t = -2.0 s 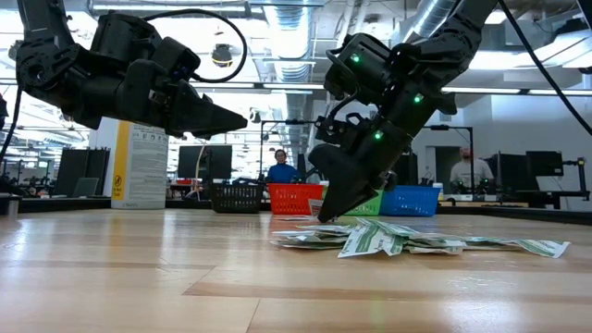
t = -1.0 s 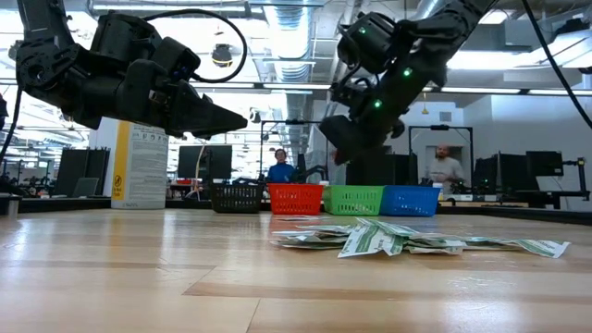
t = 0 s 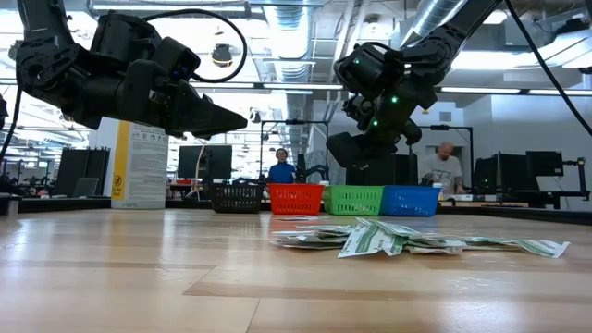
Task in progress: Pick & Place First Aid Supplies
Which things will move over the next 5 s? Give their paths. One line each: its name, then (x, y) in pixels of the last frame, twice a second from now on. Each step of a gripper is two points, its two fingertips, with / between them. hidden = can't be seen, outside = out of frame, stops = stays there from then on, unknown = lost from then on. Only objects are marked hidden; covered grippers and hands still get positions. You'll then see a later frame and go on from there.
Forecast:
robot's right gripper: (359, 167)/(363, 165) (356, 166)/(361, 165) (356, 165)/(361, 164) (355, 173)/(361, 171) (345, 171)/(363, 167) (298, 154)/(309, 149) (289, 155)/(295, 151) (289, 154)/(295, 153) (275, 192)/(280, 185) (281, 205)/(284, 198) (284, 208)/(287, 201)

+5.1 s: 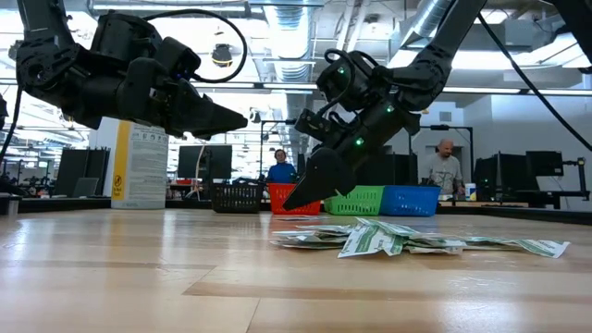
small white wipe packet: (294, 218) (294, 218) (294, 218) (294, 218) (295, 218) (296, 218) (297, 217) (299, 217) (304, 218) stops
robot's right gripper: (284, 208)/(287, 201) (285, 209)/(288, 203) (284, 236)/(288, 227) (285, 236)/(288, 228) (285, 237)/(290, 232) (285, 236)/(290, 233) (286, 235)/(289, 233) (285, 232)/(286, 231) (282, 227)/(282, 227) (275, 166)/(275, 166) (303, 193)/(306, 193)

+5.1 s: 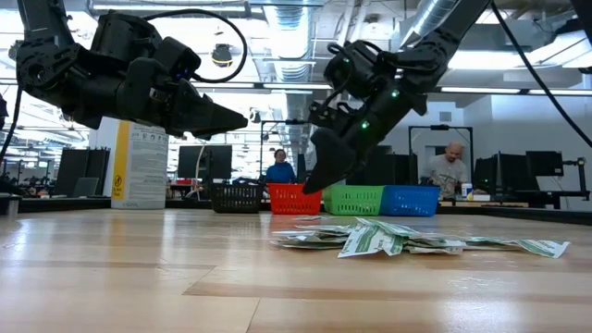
small white wipe packet: (306, 218) (306, 218) (302, 217) (296, 216) (292, 215) (288, 210) (285, 204) (288, 204) (290, 203) (319, 181) (347, 158)
robot's right gripper: (303, 193)/(307, 192) (297, 205)/(307, 202) (292, 226)/(302, 222) (290, 227)/(300, 224) (292, 227)/(298, 225) (283, 214)/(286, 213) (281, 199)/(283, 199) (284, 198)/(285, 198) (286, 198)/(287, 198) (312, 157)/(312, 157) (344, 147)/(344, 147)

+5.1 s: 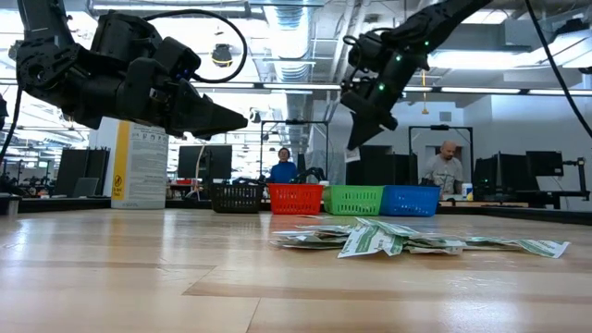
small white wipe packet: (317, 216) (317, 216) (317, 216) (317, 216) (316, 216) (313, 216) (310, 216) (306, 204) (302, 189) (309, 154) (340, 153)
robot's right gripper: (347, 149)/(348, 149) (343, 163)/(348, 162) (329, 155)/(335, 154) (306, 161)/(311, 163) (312, 176)/(319, 177) (308, 218)/(316, 215) (311, 227)/(317, 225) (313, 228)/(315, 227) (313, 220)/(313, 220) (306, 150)/(306, 150) (345, 139)/(346, 139)

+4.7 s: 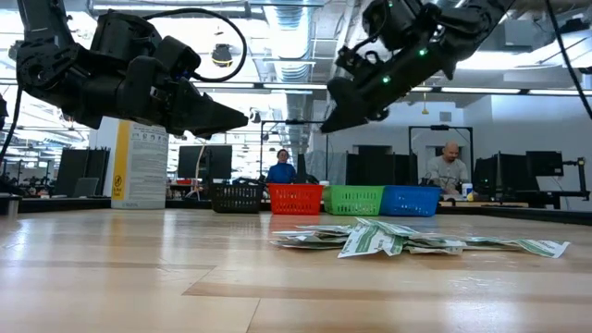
small white wipe packet: (319, 130) (354, 169) hidden hidden hidden hidden hidden hidden hidden hidden hidden
green and white wrapped bandage: (513, 245) (513, 245) (513, 245) (513, 245) (513, 245) (515, 246) (519, 247) (495, 241) (469, 208) (422, 146) (325, 96)
green and white wrapped bandage: (371, 240) (371, 240) (371, 240) (371, 240) (371, 240) (371, 240) (372, 241) (366, 241) (356, 240) stops
pile of wrapped bandages: (388, 237) (388, 237) (388, 237) (388, 237) (388, 237) (388, 237) (389, 238) (384, 238) (377, 237) stops
robot's left gripper: (246, 122)/(242, 119) (247, 121)/(242, 119) (247, 121)/(242, 118) (248, 115)/(244, 111) (251, 108)/(247, 102) (262, 90)/(259, 83) (264, 87)/(260, 81) (264, 88)/(260, 81) (264, 88)/(260, 81) (264, 88)/(260, 81) (260, 85)/(255, 80)
robot's right gripper: (322, 132)/(322, 132) (347, 143)/(351, 142) (340, 145)/(346, 144) (355, 150)/(356, 149) (456, 138)/(454, 151) (485, 245)/(484, 245) (504, 272)/(496, 266) (474, 264)/(469, 258) (465, 228)/(460, 226) (416, 146)/(414, 149) (313, 93)/(313, 94)

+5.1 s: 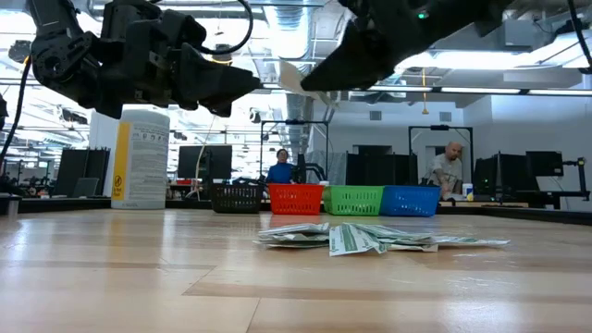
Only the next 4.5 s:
green and white wrapped bandage: (306, 86) (300, 80) (299, 81) (292, 73) (284, 65) (282, 63) (286, 67) (290, 78) (283, 108) (286, 144)
robot's left gripper: (258, 83)/(252, 79) (260, 92)/(254, 90) (270, 80)/(261, 76) (274, 71)/(265, 67) (276, 61)/(268, 56) (279, 53)/(272, 47) (277, 54)/(276, 53) (279, 69)/(279, 68) (277, 99)/(277, 99) (282, 136)/(282, 136)
robot's right gripper: (303, 86)/(303, 89) (296, 80)/(296, 84) (295, 82)/(295, 86) (285, 65)/(285, 70) (282, 64)/(282, 69) (281, 61)/(281, 65) (281, 61)/(281, 66) (284, 71)/(284, 77) (331, 151)/(334, 152) (336, 153)/(340, 155)

